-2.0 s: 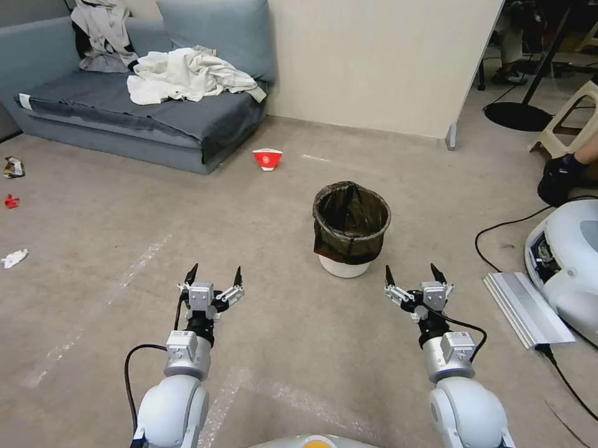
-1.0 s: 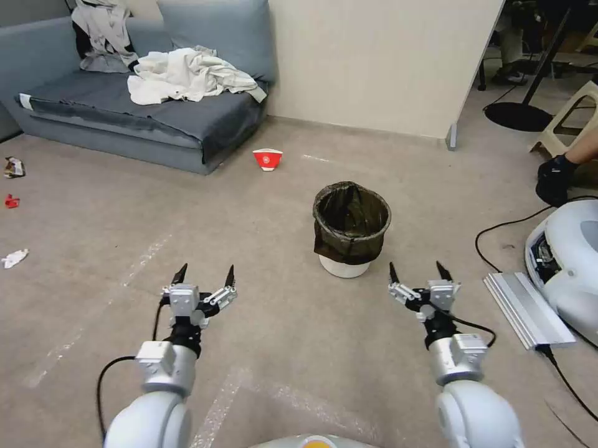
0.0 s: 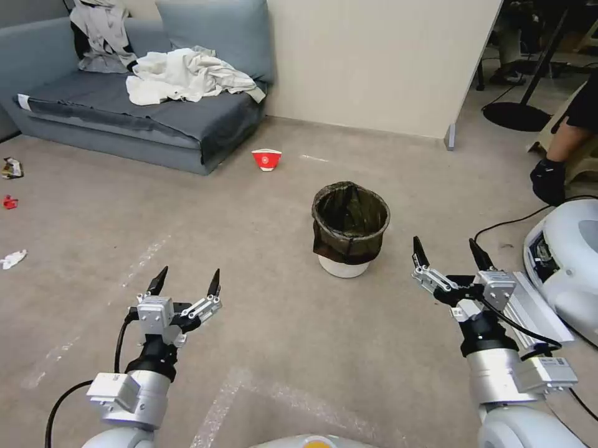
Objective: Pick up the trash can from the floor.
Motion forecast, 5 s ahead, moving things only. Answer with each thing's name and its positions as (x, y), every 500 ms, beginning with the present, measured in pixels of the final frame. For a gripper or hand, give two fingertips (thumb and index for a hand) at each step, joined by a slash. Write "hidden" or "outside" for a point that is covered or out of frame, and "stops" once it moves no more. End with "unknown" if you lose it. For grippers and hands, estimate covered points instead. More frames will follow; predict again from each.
trash can with black liner: (350, 229) (321, 227) (306, 226) (306, 226) (305, 235) (306, 247) (306, 261) (306, 276) (306, 293) (306, 300) (306, 300)
human hand: outside outside (441, 13)/(435, 18) (449, 16)/(447, 22) (449, 15)/(445, 21) (474, 21)/(465, 29) (517, 19)/(508, 26) (531, 15)/(520, 22) outside outside outside
robot's left gripper: (169, 268)/(221, 269) (169, 267)/(220, 268) (166, 267)/(217, 267) (166, 267)/(218, 266) (165, 266)/(217, 265) (164, 265)/(216, 264) (163, 264)/(216, 264) (163, 265)/(216, 264) (163, 264)/(216, 263) (166, 264)/(218, 263) (190, 249)/(234, 249)
robot's right gripper: (472, 236)/(417, 234) (470, 237)/(415, 235) (468, 237)/(414, 235) (464, 238)/(411, 238) (465, 238)/(411, 237) (465, 237)/(411, 237) (466, 238)/(412, 236) (467, 238)/(413, 237) (466, 238)/(412, 237) (463, 237)/(410, 237) (463, 243)/(409, 243)

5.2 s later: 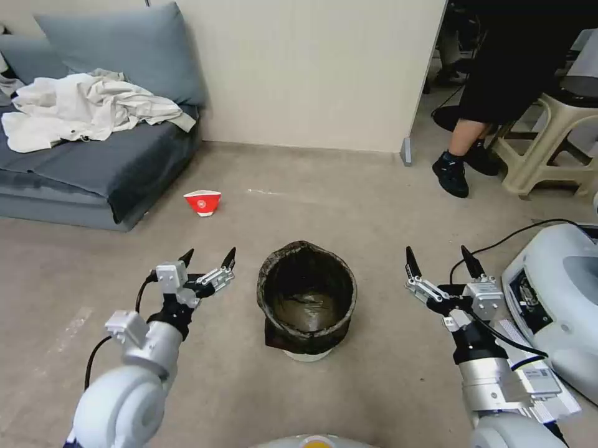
trash can with black liner: (306, 300) (306, 300) (306, 300) (306, 300) (306, 300) (306, 300) (306, 300) (306, 300) (306, 300) (306, 299) (297, 282)
robot's left gripper: (196, 251)/(237, 249) (229, 262)/(265, 259) (240, 266)/(275, 265) (233, 272)/(268, 273) (236, 275)/(271, 277) (240, 280)/(275, 283) (245, 281)/(280, 285) (251, 285)/(283, 289) (264, 286)/(278, 288) (269, 287)/(270, 287) (261, 266)/(261, 266)
robot's right gripper: (463, 244)/(409, 245) (471, 246)/(415, 246) (478, 246)/(421, 244) (478, 246)/(422, 244) (483, 244)/(425, 242) (485, 244)/(427, 242) (489, 243)/(430, 240) stops

